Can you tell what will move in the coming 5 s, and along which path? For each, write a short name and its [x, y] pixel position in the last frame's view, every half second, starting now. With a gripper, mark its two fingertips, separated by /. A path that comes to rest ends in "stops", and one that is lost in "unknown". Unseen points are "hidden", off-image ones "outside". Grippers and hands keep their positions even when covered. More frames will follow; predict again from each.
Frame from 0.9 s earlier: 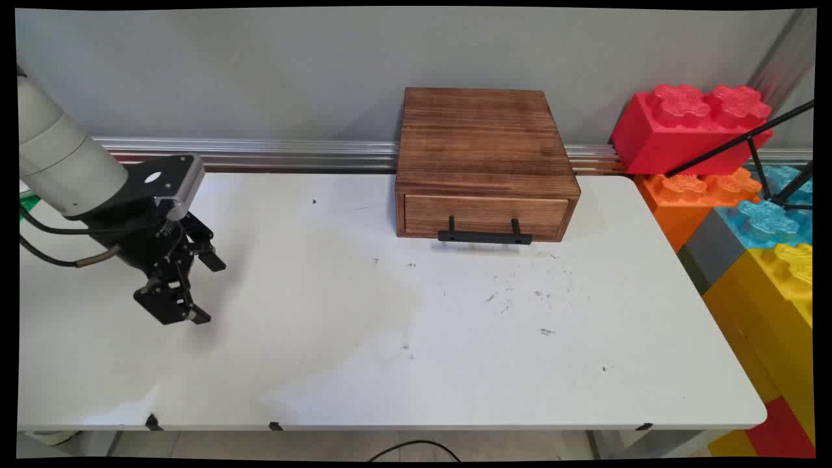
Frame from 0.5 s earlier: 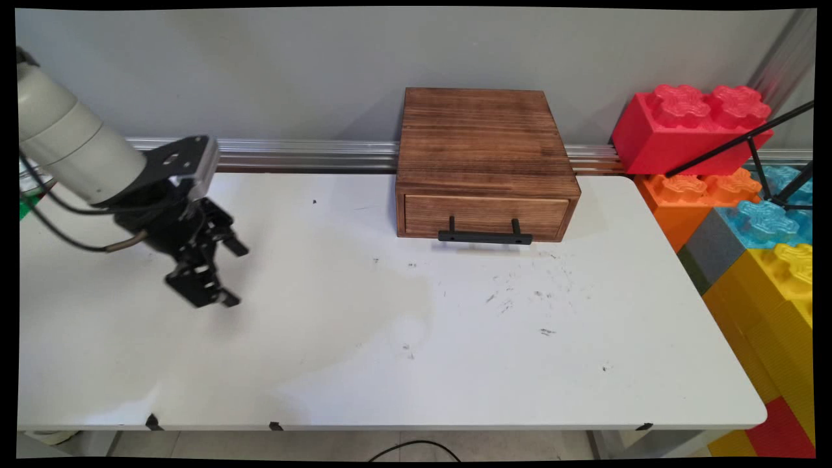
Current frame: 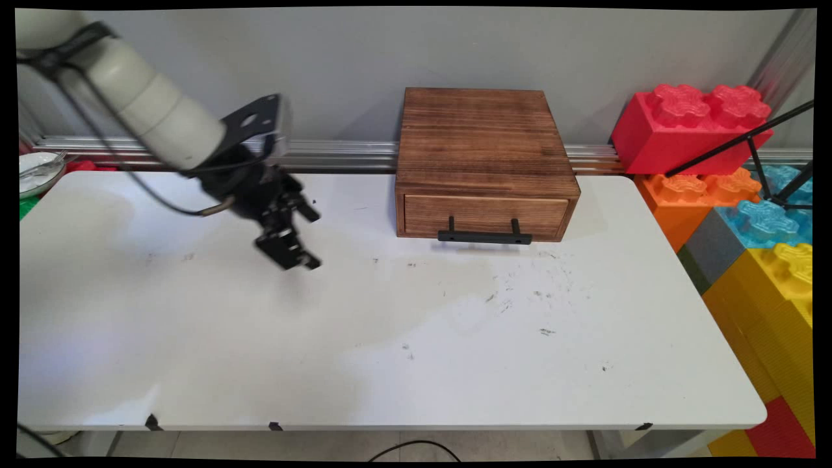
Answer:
black robot gripper: [317, 217]/[317, 263] [393, 192]/[396, 236] [456, 181]/[460, 225] [476, 191]/[475, 233] [483, 206]/[484, 249] [483, 218]/[486, 260] [483, 227]/[487, 269] [486, 232]/[489, 274] [488, 235]/[492, 277] [491, 242]/[496, 285] [494, 257]/[500, 302]

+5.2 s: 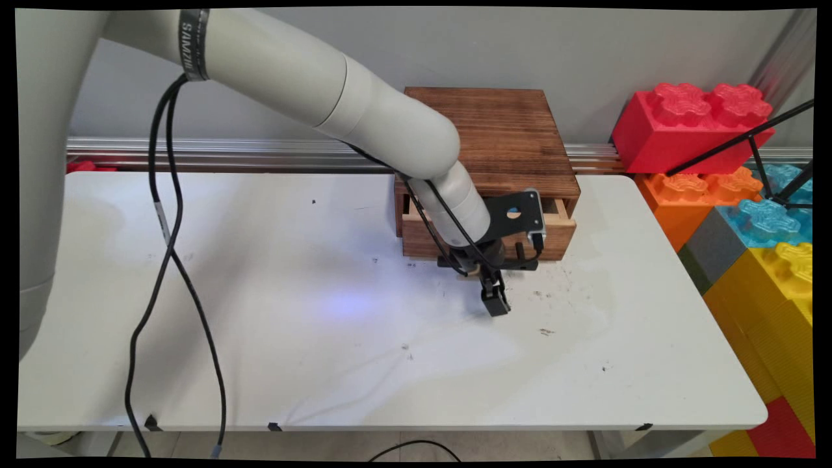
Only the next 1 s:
wooden drawer with black handle: [486, 230] [488, 241] [490, 252]
black robot gripper: [495, 264]/[502, 309] [497, 289]/[504, 337] [498, 313]/[506, 364]

